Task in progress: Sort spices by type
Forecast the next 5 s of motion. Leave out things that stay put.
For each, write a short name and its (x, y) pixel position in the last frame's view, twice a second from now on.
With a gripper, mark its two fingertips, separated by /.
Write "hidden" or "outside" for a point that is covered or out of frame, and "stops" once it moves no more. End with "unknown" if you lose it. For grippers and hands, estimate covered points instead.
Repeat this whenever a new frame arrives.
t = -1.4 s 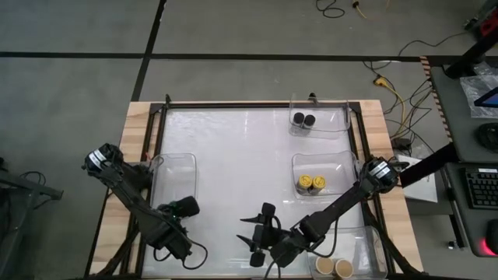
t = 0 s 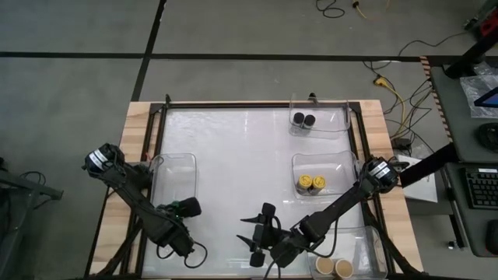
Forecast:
robot's left gripper: (182, 206)/(172, 210) (183, 206)/(171, 210) (182, 203)/(170, 208) (182, 195)/(170, 202) (183, 178)/(180, 192) (176, 156)/(176, 170) (171, 149)/(171, 163) (165, 146)/(163, 155) (175, 166)/(175, 166) (185, 167)/(185, 167) (191, 163)/(191, 163)
robot's right gripper: (237, 234)/(241, 221) (237, 234)/(241, 221) (237, 234)/(241, 221) (237, 234)/(241, 221) (235, 228)/(238, 215) (230, 208)/(233, 196) (232, 195)/(233, 182) (272, 191)/(273, 178) (274, 178)/(274, 167) (280, 159)/(281, 148) (303, 158)/(305, 147)

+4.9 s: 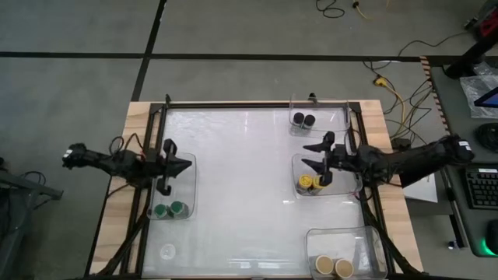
robot's left gripper: (192, 164)/(192, 164) (191, 166)/(191, 166) (196, 164)/(196, 164) (197, 169)/(197, 169) (197, 179)/(197, 179) (198, 171)/(198, 171) stops
robot's right gripper: (300, 158)/(301, 147) (306, 161)/(307, 151) (314, 159)/(314, 153) (313, 162)/(313, 161) stops

